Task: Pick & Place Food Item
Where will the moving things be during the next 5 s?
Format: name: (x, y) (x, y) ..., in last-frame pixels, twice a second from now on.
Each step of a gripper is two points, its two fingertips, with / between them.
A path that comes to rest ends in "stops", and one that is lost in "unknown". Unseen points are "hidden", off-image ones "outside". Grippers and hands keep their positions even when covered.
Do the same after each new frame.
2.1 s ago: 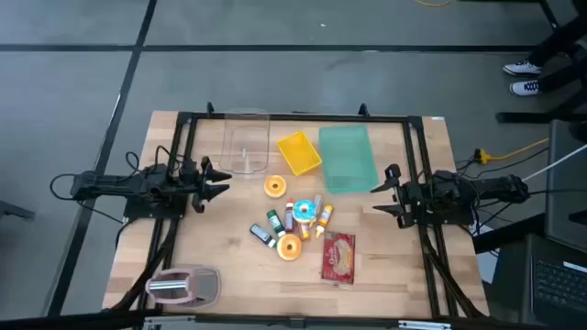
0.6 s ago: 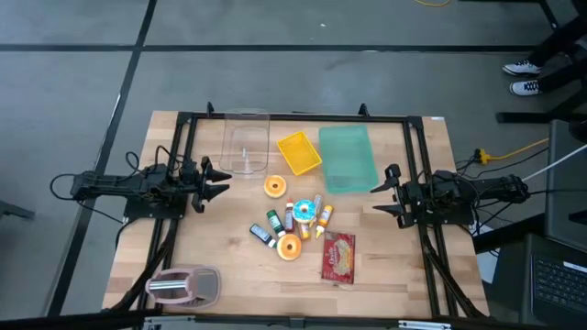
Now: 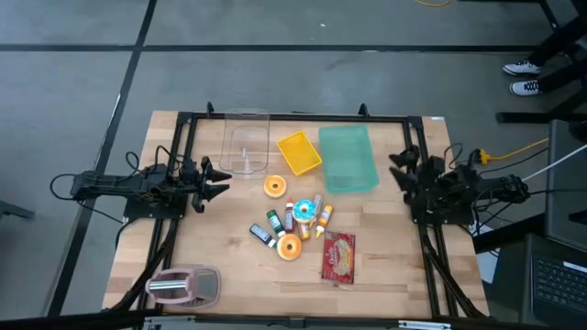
robot's left gripper: (233, 178)/(231, 186) (232, 175)/(231, 184) (217, 145)/(218, 150) (211, 140)/(207, 143) (195, 133)/(189, 135) (198, 112)/(200, 120) (238, 146)/(243, 156) (262, 166)/(267, 174) stops
robot's right gripper: (391, 166)/(390, 154) (401, 144)/(398, 140) (392, 146)/(387, 145) (395, 147)/(389, 145) (400, 143)/(394, 141) (405, 127)/(402, 119) (362, 163)/(369, 153) (359, 225)/(364, 216) (359, 237)/(365, 230) (356, 233)/(363, 228) (348, 239)/(355, 234)

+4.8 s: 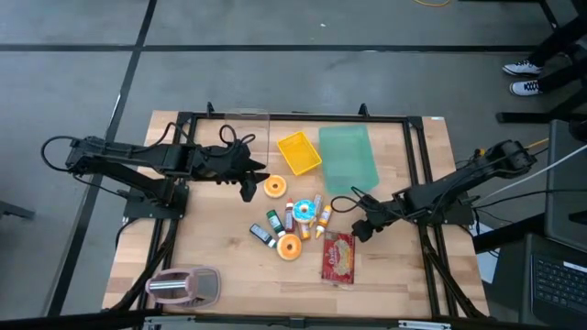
red food packet: (338, 258) (337, 259) (335, 261) (327, 266) (311, 230) (302, 194) (331, 161) (343, 149) (345, 149) (342, 152) (338, 153)
robot's left gripper: (266, 167)/(270, 175) (266, 169)/(270, 177) (266, 169)/(270, 177) (266, 165)/(271, 173) (269, 164)/(273, 172) (269, 163)/(274, 171) (270, 160)/(274, 168) (270, 159)/(274, 167) (269, 158)/(274, 166) stops
robot's right gripper: (352, 235)/(359, 230) (341, 243)/(348, 238) (344, 239)/(345, 238) (331, 239)/(331, 239) (310, 222)/(310, 222) (307, 170)/(307, 170) (338, 141)/(338, 141) (352, 130)/(352, 130) (343, 140)/(343, 140) (337, 140)/(337, 140) (338, 143)/(338, 143)

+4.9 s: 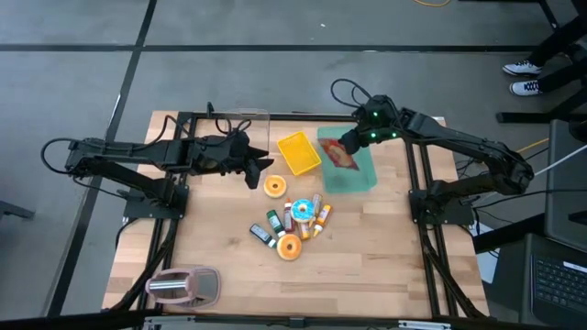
robot's left gripper: (269, 153)/(274, 161) (269, 154)/(274, 161) (269, 153)/(274, 160) (268, 147)/(273, 153) (267, 143)/(273, 149) (267, 143)/(273, 150) (271, 139)/(275, 147) (284, 161)/(286, 171) (303, 189)/(303, 199) (303, 198)/(302, 207) (303, 199)/(303, 208)
robot's right gripper: (339, 142)/(339, 142) (336, 147)/(336, 147) (337, 156)/(337, 156) (344, 147)/(344, 147) (348, 153)/(348, 153) (344, 157)/(349, 154) (329, 143)/(327, 141) (329, 130)/(322, 127) (351, 104)/(339, 96) stops

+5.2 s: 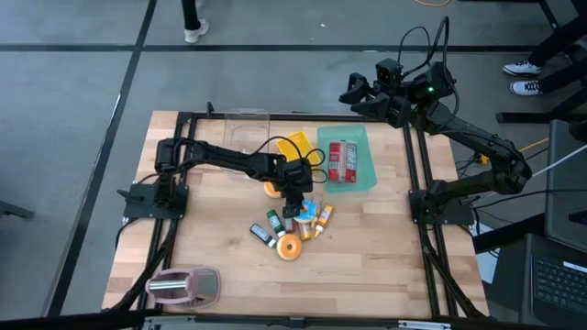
blue frosted donut: (305, 211) (305, 210) (315, 175) (302, 148) (302, 149) (299, 152) stops
robot's left gripper: (304, 200)/(303, 209) (304, 204)/(304, 205) (313, 167)/(313, 167) (295, 132)/(295, 133) (300, 147)/(301, 147) (297, 147)/(297, 148) (297, 145)/(300, 153) (312, 136)/(315, 146) (295, 193)/(296, 205) (294, 226)/(300, 236) (284, 233)/(291, 242)
robot's right gripper: (351, 108)/(339, 100) (351, 108)/(339, 99) (351, 108)/(339, 99) (352, 111)/(339, 102) (352, 111)/(339, 101) (352, 111)/(339, 102) (352, 111)/(339, 102) (352, 112)/(339, 103) (355, 118)/(340, 108) (357, 124)/(342, 115) (356, 126)/(341, 118)

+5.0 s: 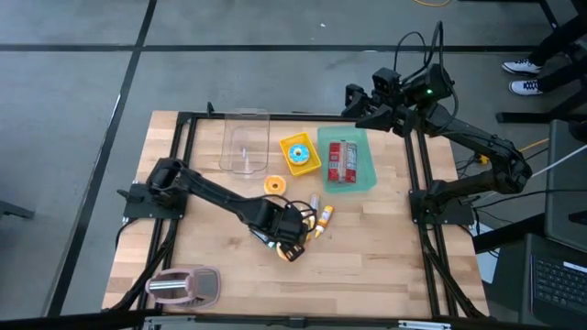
orange frosted donut: (289, 247) (289, 247) (286, 249) (301, 240) (314, 171) (301, 145) (298, 147) (299, 151) stops
robot's left gripper: (284, 233)/(291, 242) (282, 232)/(289, 241) (280, 242)/(284, 248) (300, 233)/(301, 234) (308, 169)/(309, 169) (297, 139)/(298, 140) (294, 144)/(294, 145) (296, 146)/(297, 146) (294, 142)/(299, 147) (292, 139)/(298, 145) (285, 164)/(285, 174)

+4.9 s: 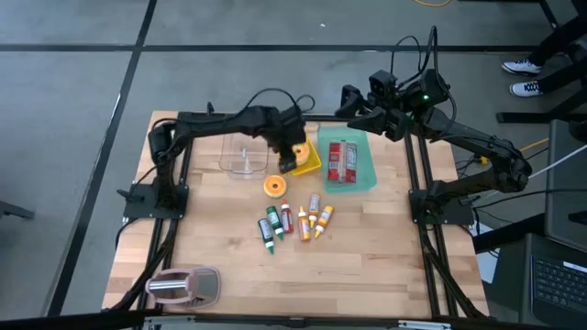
light orange donut: (275, 186) (275, 186) (275, 186) (275, 186) (275, 186) (277, 185) (284, 180) (292, 164) (296, 141) (298, 148) (298, 148)
robot's left gripper: (292, 154)/(294, 164) (277, 188)/(277, 198) (276, 187)/(277, 197) (277, 188)/(278, 198) (276, 191)/(276, 195) (276, 194)/(276, 194) (286, 187)/(286, 187) (294, 163)/(294, 164) (298, 147)/(298, 147) (299, 154)/(299, 154) (300, 146)/(300, 146)

